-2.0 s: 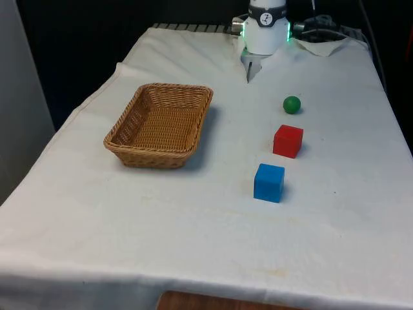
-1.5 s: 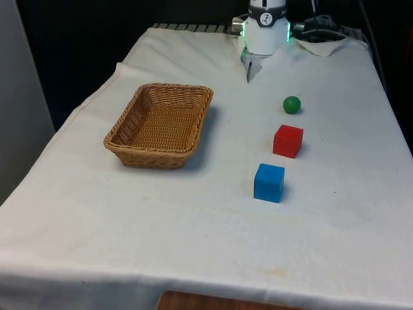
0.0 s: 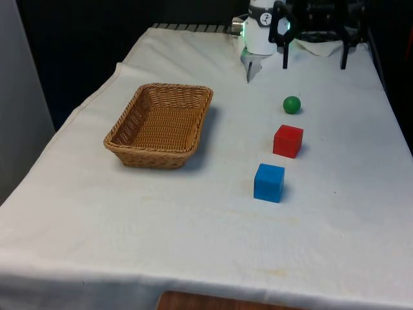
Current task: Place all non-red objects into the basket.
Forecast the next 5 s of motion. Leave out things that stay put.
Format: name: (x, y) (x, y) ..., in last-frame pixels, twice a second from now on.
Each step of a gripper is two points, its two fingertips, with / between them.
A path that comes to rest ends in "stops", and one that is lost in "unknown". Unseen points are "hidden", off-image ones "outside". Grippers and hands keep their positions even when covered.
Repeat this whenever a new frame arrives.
black two-finger gripper: (285, 68)/(343, 68) (289, 89)/(347, 88) (292, 111)/(351, 108) (286, 131)/(344, 125) (270, 146)/(325, 140) (274, 165)/(328, 161) (265, 167)/(318, 165) (256, 169)/(308, 169) (247, 172)/(298, 173) (252, 181)/(301, 182) (261, 185)/(291, 186)

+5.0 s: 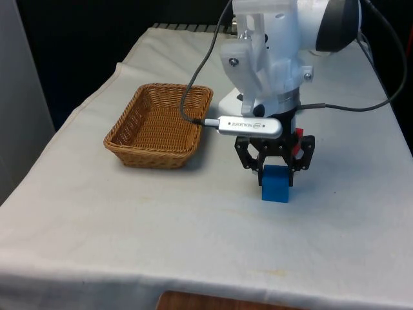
blue cube: (276, 183) (276, 173) (274, 147) (262, 128) (250, 109) (233, 99) (214, 93) (194, 88) (176, 90) (168, 103) (166, 115)
black two-finger gripper: (261, 185)/(291, 186) (261, 174)/(292, 175) (259, 149)/(290, 149) (247, 130)/(278, 129) (235, 112)/(266, 110) (217, 101)/(248, 98) (199, 96)/(229, 92) (180, 91)/(208, 87) (162, 93)/(189, 89) (154, 104)/(182, 102) (153, 117)/(180, 115)

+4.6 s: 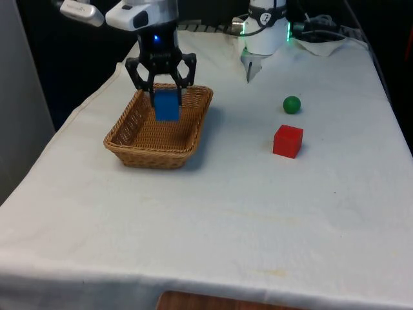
blue cube: (166, 105) (166, 118) (166, 126) (164, 129) (163, 131) stops
black two-finger gripper: (153, 107)/(180, 105) (153, 119)/(180, 117) (151, 126)/(180, 124) (147, 124)/(182, 122) (143, 123)/(184, 120) (141, 119)/(184, 117) (143, 96)/(187, 92) (148, 70)/(194, 63) (172, 66)/(217, 57) (195, 62)/(241, 52) (211, 63)/(256, 52)

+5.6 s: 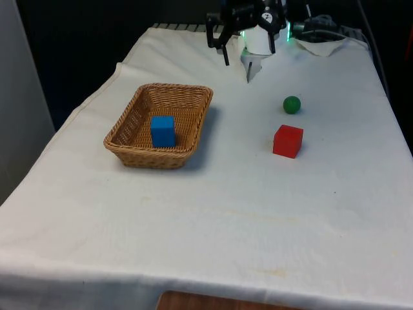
black two-finger gripper: (228, 65)/(274, 53) (241, 71)/(287, 59) (252, 77)/(299, 65) (263, 77)/(310, 66) (269, 71)/(315, 60) (271, 68)/(316, 57) (273, 66)/(317, 57) (274, 63)/(318, 54) (272, 59)/(315, 53) (268, 56)/(310, 52) (265, 56)/(306, 53)

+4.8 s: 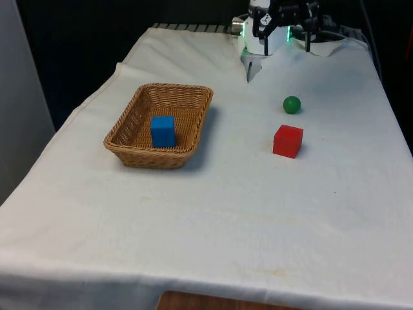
green ball: (292, 105) (292, 105) (292, 105) (292, 105) (292, 105) (292, 105) (292, 105) (292, 105) (292, 105) (293, 100) (295, 94)
black two-finger gripper: (266, 55)/(307, 52) (265, 57)/(305, 54) (268, 61)/(307, 59) (272, 70)/(311, 68) (275, 81)/(314, 80) (278, 93)/(316, 92) (277, 102)/(315, 101) (275, 105)/(313, 105) (273, 106)/(311, 106) (277, 103)/(309, 103) (282, 99)/(307, 99)

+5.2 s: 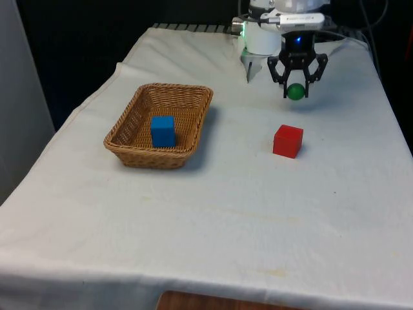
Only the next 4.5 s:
green ball: (296, 92) (300, 72) (304, 53) (302, 44) (291, 45) (276, 49) (263, 56) (248, 65) (231, 70) (214, 72)
black two-finger gripper: (285, 98)/(307, 97) (289, 79)/(312, 77) (292, 61)/(316, 59) (290, 51)/(315, 49) (278, 52)/(303, 51) (264, 55)/(289, 55) (250, 63)/(275, 63) (236, 72)/(261, 72) (219, 76)/(243, 77) (202, 77)/(225, 79)

